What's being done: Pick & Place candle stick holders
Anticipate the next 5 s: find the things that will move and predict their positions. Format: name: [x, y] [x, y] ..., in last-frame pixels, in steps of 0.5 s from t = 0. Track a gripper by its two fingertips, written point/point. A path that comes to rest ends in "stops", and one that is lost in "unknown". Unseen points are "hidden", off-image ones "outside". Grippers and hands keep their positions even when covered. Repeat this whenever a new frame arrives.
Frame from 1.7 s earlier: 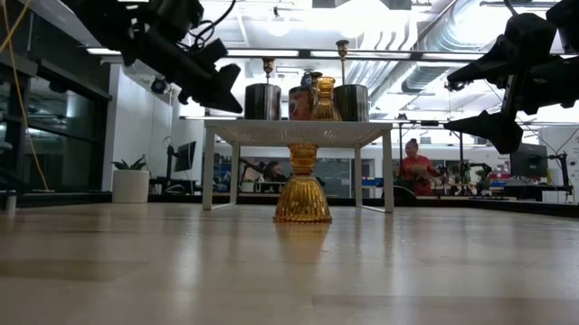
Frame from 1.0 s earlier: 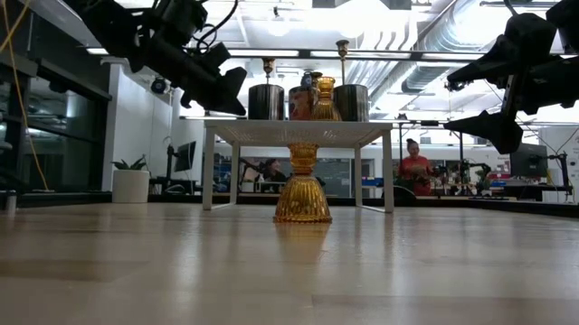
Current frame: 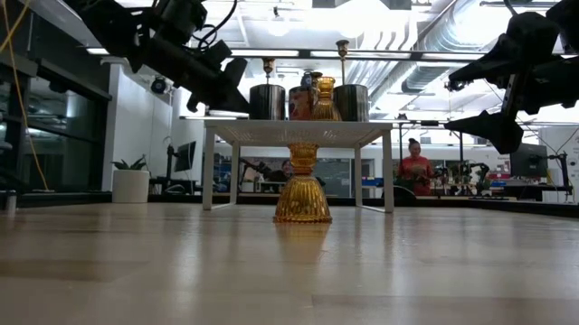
robot's left gripper: [252, 110]/[252, 110] [254, 109]/[254, 109] [254, 109]/[254, 109] [260, 109]/[260, 109] [260, 109]/[260, 109] [255, 105]/[255, 105] [254, 94]/[254, 94] [257, 88]/[257, 88] [267, 75]/[269, 67] [275, 97]/[275, 89] [260, 133]/[266, 130]

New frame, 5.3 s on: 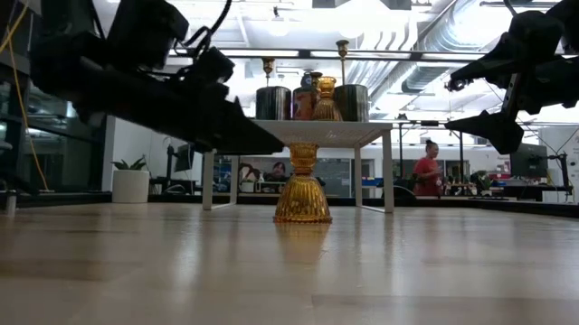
amber glass candlestick holder: [303, 183] [304, 183] [306, 183] [306, 183] [307, 183] [310, 178] [302, 139] [276, 84] [278, 76] [282, 93] [282, 97]
robot's left gripper: [273, 150]/[282, 148] [302, 163]/[311, 159] [311, 169]/[324, 165] [313, 169]/[323, 165] [315, 166]/[325, 162] [320, 162]/[328, 159] [316, 118]/[325, 112] [273, 68]/[283, 65] [279, 59]/[290, 57] [285, 77]/[297, 75] [284, 88]/[296, 87]

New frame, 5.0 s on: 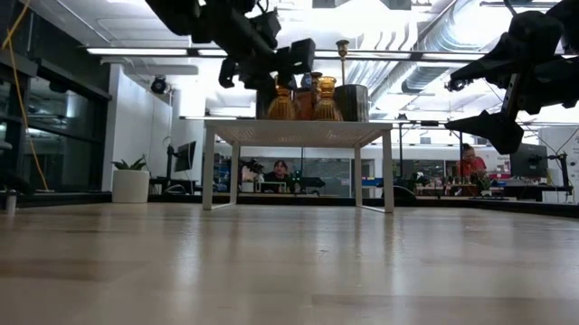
robot's left gripper: [283, 89]/[295, 87] [282, 93]/[294, 91] [285, 94]/[299, 92] [285, 93]/[299, 90] [276, 92]/[303, 88] [277, 87]/[304, 83] [281, 73]/[308, 70] [299, 54]/[324, 48] [304, 41]/[328, 38] [298, 41]/[323, 39] [288, 34]/[312, 36]

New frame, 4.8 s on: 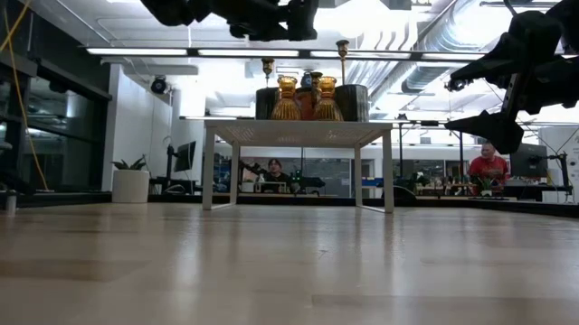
robot's left gripper: [293, 34]/[317, 34] [286, 31]/[310, 31] [265, 36]/[288, 34] [235, 44]/[253, 36] [193, 81]/[184, 58] [107, 102]/[54, 74] [5, 119]/outside outside outside outside outside

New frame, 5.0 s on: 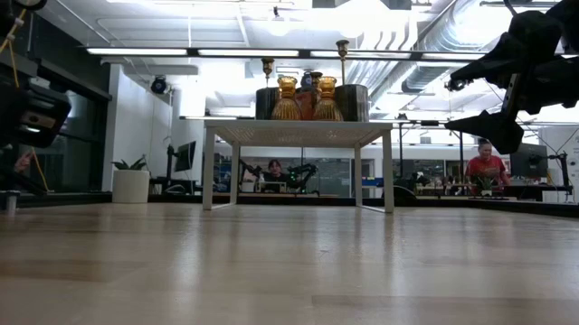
amber glass candlestick holder: hidden hidden [107, 124] [155, 101] [211, 74] [235, 74] [240, 91] [240, 96] stops
robot's left gripper: outside outside [90, 118]/[51, 103] [186, 99]/[180, 92] [228, 61]/[235, 55] [246, 73]/[259, 69] [245, 89]/[258, 86] [243, 96]/[256, 93] stops

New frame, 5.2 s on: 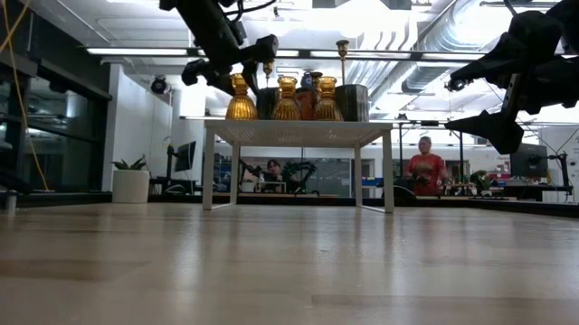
robot's left gripper: [244, 99]/[257, 96] [244, 99]/[258, 96] [244, 100]/[258, 96] [243, 97]/[258, 93] [250, 88]/[264, 86] [249, 88]/[263, 85] [246, 85]/[267, 83] [248, 69]/[269, 70] [231, 58]/[244, 56] [229, 85]/[229, 85] [238, 100]/[238, 99]

